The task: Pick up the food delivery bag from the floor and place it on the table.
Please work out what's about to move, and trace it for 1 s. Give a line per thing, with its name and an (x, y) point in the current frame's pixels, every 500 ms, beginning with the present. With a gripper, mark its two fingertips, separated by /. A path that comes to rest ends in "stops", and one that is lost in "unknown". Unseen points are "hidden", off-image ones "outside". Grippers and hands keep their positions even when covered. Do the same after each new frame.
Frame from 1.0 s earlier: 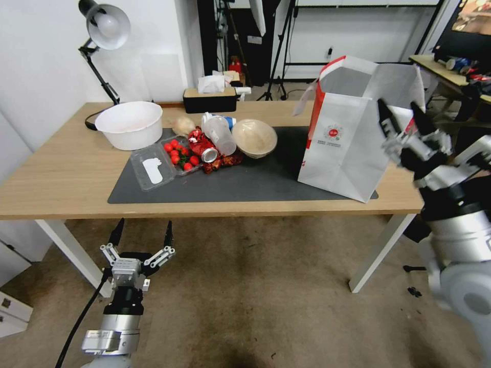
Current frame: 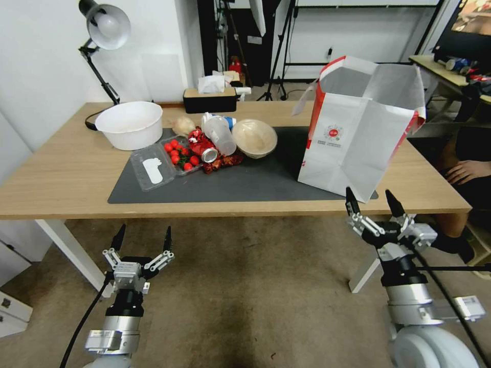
robot's right gripper: (388, 194)/(350, 192) (384, 225)/(345, 222) (383, 228)/(344, 225)

